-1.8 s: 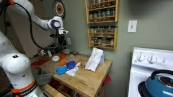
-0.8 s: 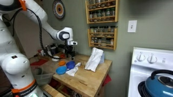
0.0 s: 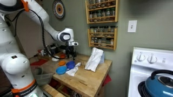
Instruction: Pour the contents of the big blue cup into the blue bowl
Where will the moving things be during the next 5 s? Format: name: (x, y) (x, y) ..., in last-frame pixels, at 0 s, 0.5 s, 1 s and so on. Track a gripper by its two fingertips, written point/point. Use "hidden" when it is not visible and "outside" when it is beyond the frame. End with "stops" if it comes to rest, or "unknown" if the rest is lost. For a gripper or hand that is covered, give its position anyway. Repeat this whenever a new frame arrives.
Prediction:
big dark blue cup: (71, 65) (71, 65) (70, 65) (70, 65) (70, 65) (70, 63) (70, 62) (67, 62) (64, 62) (62, 62) (62, 63)
gripper: (74, 60)/(69, 58) (76, 62)/(70, 61) (76, 65)/(71, 63) (74, 66)/(73, 65) (74, 65)/(74, 65) (76, 63)/(76, 62) (74, 60)/(74, 60) (71, 60)/(71, 60) (70, 60)/(70, 60) (67, 60)/(66, 60) (67, 60)/(66, 61)

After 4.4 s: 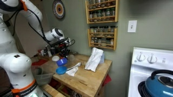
big dark blue cup: (62, 62) (62, 63) (62, 64) (61, 63) (60, 63) (59, 61) (59, 60) (59, 58) (60, 56) (60, 55) (62, 56)
gripper: (67, 60)/(67, 60) (67, 60)/(66, 60) (67, 61)/(67, 61) (66, 60)/(65, 61) (65, 59)/(64, 59) (63, 58)/(63, 58) (63, 55)/(62, 56) (63, 53)/(63, 53) (63, 51)/(63, 51) stops

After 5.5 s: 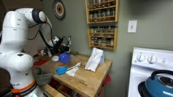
big dark blue cup: (65, 58) (67, 62) (68, 62) (69, 62) (69, 63) (70, 63) (70, 63) (71, 63) stops
gripper: (68, 54)/(68, 54) (71, 59)/(71, 59) (72, 60)/(72, 60) (73, 60)/(73, 60) (73, 61)/(73, 61) (74, 62)/(73, 62) (73, 63)/(73, 63) (73, 64)/(73, 64) (74, 64)/(73, 63) (75, 61)/(73, 60) (75, 54)/(70, 53)

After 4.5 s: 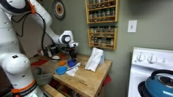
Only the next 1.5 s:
gripper: (75, 61)/(73, 59) (75, 54)/(70, 53) (72, 51)/(65, 50) (71, 50)/(65, 49)

